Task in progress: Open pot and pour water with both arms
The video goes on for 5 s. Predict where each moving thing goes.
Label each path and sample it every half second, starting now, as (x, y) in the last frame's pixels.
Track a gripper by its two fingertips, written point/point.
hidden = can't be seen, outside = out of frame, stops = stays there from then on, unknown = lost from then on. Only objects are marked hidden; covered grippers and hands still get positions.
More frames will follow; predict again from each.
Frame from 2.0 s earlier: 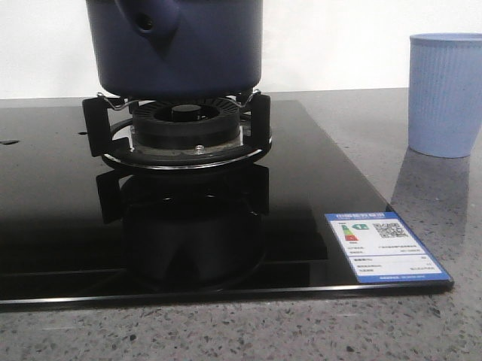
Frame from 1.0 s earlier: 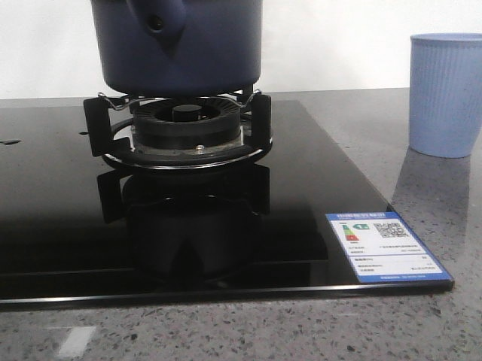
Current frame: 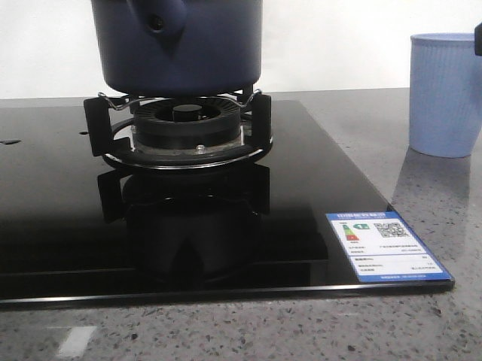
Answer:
right black gripper: (475, 44)/(480, 45) (450, 65)/(474, 68) (439, 68)/(471, 70) (429, 71)/(467, 72) (420, 73)/(464, 74) outside outside outside outside outside outside

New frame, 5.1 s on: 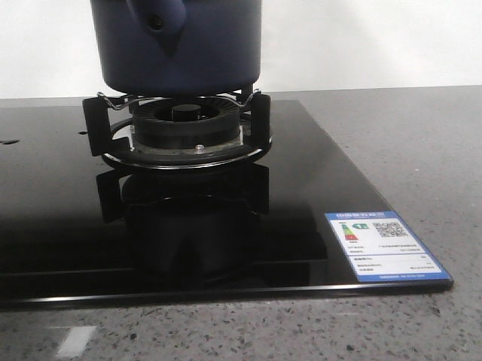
light blue ribbed cup: hidden hidden hidden (459, 78) (452, 99) stops
right black gripper: outside outside outside (432, 56)/(474, 59) (426, 20)/(473, 32) outside outside outside outside outside outside

